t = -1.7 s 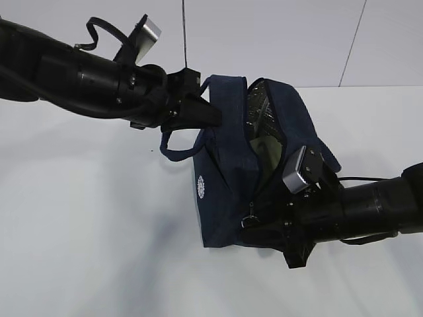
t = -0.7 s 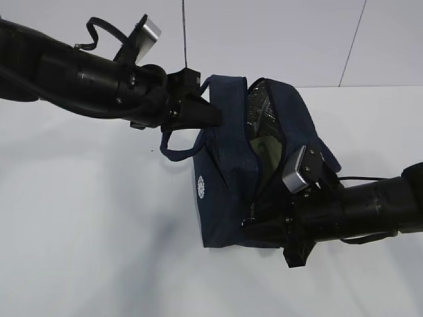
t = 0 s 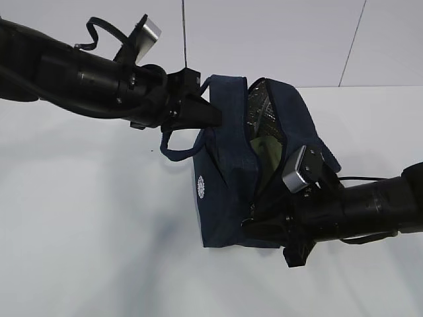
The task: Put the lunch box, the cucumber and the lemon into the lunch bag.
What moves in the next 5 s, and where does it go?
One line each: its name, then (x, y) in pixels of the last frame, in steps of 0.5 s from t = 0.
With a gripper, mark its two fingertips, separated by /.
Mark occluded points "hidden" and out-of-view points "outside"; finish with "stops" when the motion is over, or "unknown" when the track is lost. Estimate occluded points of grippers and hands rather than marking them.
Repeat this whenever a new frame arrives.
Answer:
robot's right gripper: (242, 230)/(242, 229) (243, 237)/(243, 237) (249, 246)/(249, 245) (260, 239)/(260, 239) (262, 223)/(262, 223) (262, 217)/(262, 217) (263, 211)/(263, 211) (265, 195)/(265, 194) (264, 165)/(264, 165) (266, 134)/(266, 134) (267, 126)/(267, 126)

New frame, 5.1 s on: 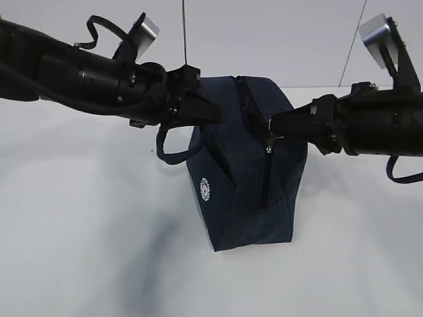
robot's left gripper: (222, 118)/(223, 118) (222, 117)/(222, 117) (223, 115)/(223, 115) (219, 120)/(234, 112) (192, 106)/(208, 95) (205, 130)/(223, 118) (215, 144)/(234, 134) (220, 153)/(240, 144) (233, 162)/(240, 159) (236, 160)/(237, 160) (235, 163)/(235, 163)
robot's right gripper: (268, 125)/(268, 125) (265, 112)/(265, 112) (255, 110)/(255, 110) (253, 117)/(254, 117) (253, 117)/(253, 117) (253, 117)/(253, 117) (253, 116)/(253, 116) (252, 115)/(252, 116) (250, 115)/(250, 115) (252, 108)/(252, 108) (247, 84)/(247, 84)

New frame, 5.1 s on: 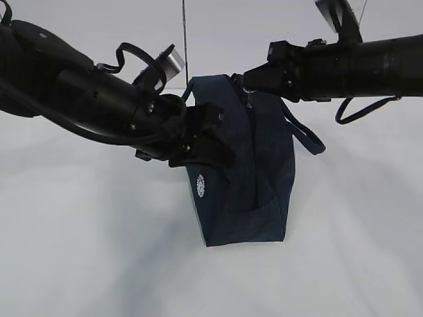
navy lunch bag: (241, 158) (241, 162) (242, 164) (243, 168) (230, 165) (210, 158) (191, 141) (182, 125) (180, 126) (180, 129) (179, 130)
robot's left gripper: (235, 163)/(235, 163) (232, 172)/(232, 172) (228, 178)/(229, 178) (216, 185)/(216, 185) (198, 170)/(198, 170) (163, 142)/(164, 142) (132, 93)/(132, 93) (133, 91)/(133, 91) (136, 99)/(136, 99) stops
robot's right gripper: (244, 80)/(245, 80) (231, 59)/(231, 60) (221, 64)/(221, 64) (246, 79)/(246, 79) (257, 99)/(257, 99) (259, 115)/(259, 115) (250, 99)/(251, 99) (248, 88)/(248, 88) (255, 113)/(255, 113) (244, 131)/(245, 132) (239, 132)/(239, 132)

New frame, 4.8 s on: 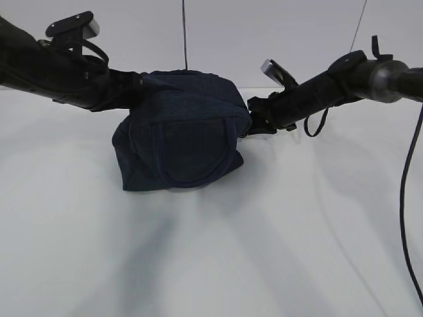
robot's left gripper: (138, 101)/(138, 101) (138, 101)/(138, 101) (138, 102)/(139, 102) (137, 107)/(148, 108) (112, 109)/(121, 118) (52, 55)/(60, 70) outside outside outside stops
robot's right gripper: (239, 135)/(239, 135) (243, 122)/(244, 123) (254, 110)/(267, 108) (266, 67)/(283, 68) (272, 59)/(289, 61) (281, 21)/(300, 24) outside outside outside stops

